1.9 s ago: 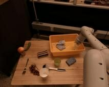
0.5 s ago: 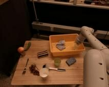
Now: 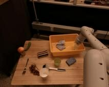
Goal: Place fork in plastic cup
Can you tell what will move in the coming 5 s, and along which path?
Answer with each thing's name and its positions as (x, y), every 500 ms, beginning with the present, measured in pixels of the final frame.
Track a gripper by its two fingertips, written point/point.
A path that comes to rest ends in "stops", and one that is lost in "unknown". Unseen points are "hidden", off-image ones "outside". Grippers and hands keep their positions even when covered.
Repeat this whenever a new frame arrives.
robot's right gripper: (73, 50)/(73, 43) (72, 49)/(73, 41) (69, 46)/(68, 36) (63, 51)/(59, 40) (59, 56)/(54, 45) (59, 56)/(54, 45) (55, 54)/(47, 44) (43, 53)/(30, 47) (40, 54)/(27, 49) (36, 53)/(21, 52) (32, 58)/(17, 61)

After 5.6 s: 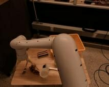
robot's right gripper: (31, 64)/(17, 68) (28, 66)/(14, 69) (28, 67)/(14, 70) (28, 68)/(14, 70) (27, 72)/(13, 75) (28, 73)/(14, 75) (28, 73)/(15, 75) (26, 74)/(16, 75) (24, 75)/(19, 75) (23, 75)/(19, 75) (23, 74)/(23, 74)

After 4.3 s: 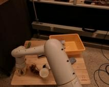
dark metal fork: (24, 67) (24, 66) (25, 65) (26, 63) (26, 62) (26, 62) (26, 62) (26, 62) (27, 63) (29, 66) (29, 67)
robot's right gripper: (24, 75)/(18, 75) (22, 74)/(22, 74) (24, 73)/(23, 73) (24, 69)/(23, 69) (25, 67)/(24, 67) (25, 67)/(24, 67) (25, 67)/(24, 67) (28, 67)/(22, 68) (31, 67)/(17, 68) (31, 67)/(16, 68) (30, 67)/(15, 69)

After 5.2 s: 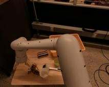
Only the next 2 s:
robot's right gripper: (29, 68)/(14, 70) (29, 73)/(14, 74) (29, 74)/(14, 76) (28, 75)/(14, 78) (30, 75)/(15, 78)

